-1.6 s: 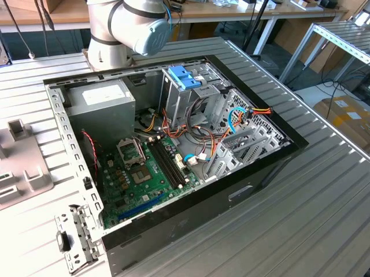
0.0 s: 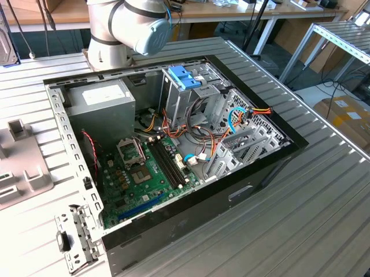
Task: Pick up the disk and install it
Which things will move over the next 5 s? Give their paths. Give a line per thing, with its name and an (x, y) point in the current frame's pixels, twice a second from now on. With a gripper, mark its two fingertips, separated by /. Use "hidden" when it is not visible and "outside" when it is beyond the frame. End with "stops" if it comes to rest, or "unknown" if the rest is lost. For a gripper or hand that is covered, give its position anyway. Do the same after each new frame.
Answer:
hard disk in blue caddy: (3, 36) (4, 34) (5, 32) (5, 30) (6, 29) (7, 27) (8, 26) (8, 25) (10, 24) (11, 23) (13, 22)

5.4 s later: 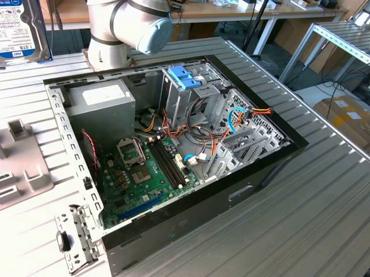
hard disk in blue caddy: (15, 21) (17, 20) (20, 20) (22, 20) (24, 19) (27, 19) (29, 19) (32, 18) (35, 18) (39, 17) (43, 17)
gripper: outside outside outside outside outside outside/(4, 8) outside/(8, 8) outside/(12, 8) outside/(16, 8) outside/(21, 8) outside/(26, 8)

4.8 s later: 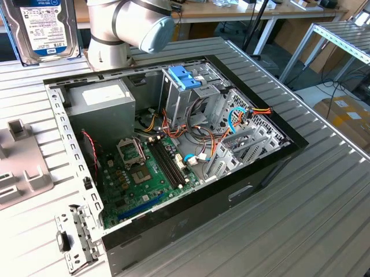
hard disk in blue caddy: (42, 17) (45, 17) (48, 17) (51, 17) (57, 18) (63, 18) (69, 18) (72, 19) (74, 20) (77, 20) (80, 21)
gripper: outside/(23, 8) outside/(28, 8) outside/(32, 8) outside/(36, 8) outside/(40, 8) outside/(55, 8) outside/(58, 8) outside/(62, 8) (59, 1)/(65, 9) (62, 2)/(68, 10) (64, 3)/(70, 11)

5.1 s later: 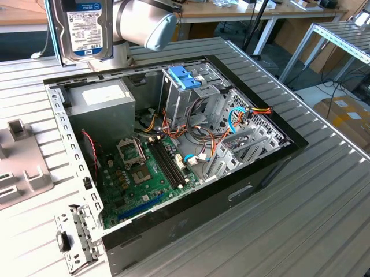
hard disk in blue caddy: (80, 21) (83, 22) (85, 23) (87, 24) (89, 24) (92, 25) (94, 26) (97, 27) (99, 28) (100, 28) (103, 29)
gripper: (65, 3)/(71, 11) (67, 4)/(74, 12) (70, 5)/(76, 13) (72, 6)/(78, 14) (74, 6)/(80, 15) (76, 7)/(83, 16) (78, 8)/(85, 16) (81, 9)/(88, 18) (84, 10)/(91, 19) (86, 11)/(93, 20) (88, 12)/(95, 20)

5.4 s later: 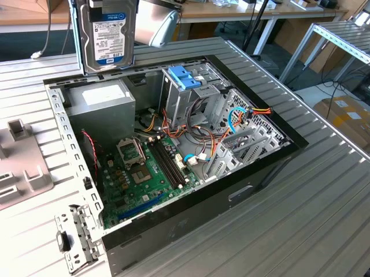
hard disk in blue caddy: (105, 30) (107, 31) (109, 32) (111, 33) (114, 34) (116, 35) (118, 35) (120, 37) (122, 38) (124, 39) (127, 40)
gripper: (90, 13)/(97, 21) (93, 14)/(100, 22) (95, 15)/(102, 23) (98, 15)/(105, 24) (100, 16)/(107, 25) (102, 17)/(109, 26) (104, 18)/(112, 26) (107, 19)/(114, 27) (109, 20)/(117, 29) (111, 22)/(119, 30) (114, 23)/(121, 32)

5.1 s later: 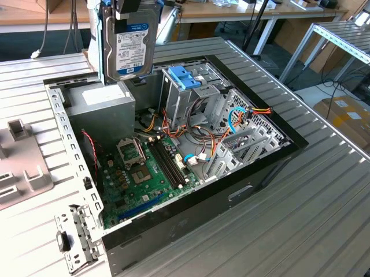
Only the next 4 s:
hard disk in blue caddy: (127, 40) (129, 41) (131, 42) (133, 44) (135, 45) (137, 46) (138, 47) (140, 48) (141, 49)
gripper: (114, 23)/(122, 32) (116, 25)/(124, 33) (118, 26)/(126, 35) (120, 27)/(128, 36) (122, 28)/(130, 37) (124, 30)/(132, 39) (125, 31)/(133, 40) (127, 32)/(135, 41) (129, 33)/(137, 43)

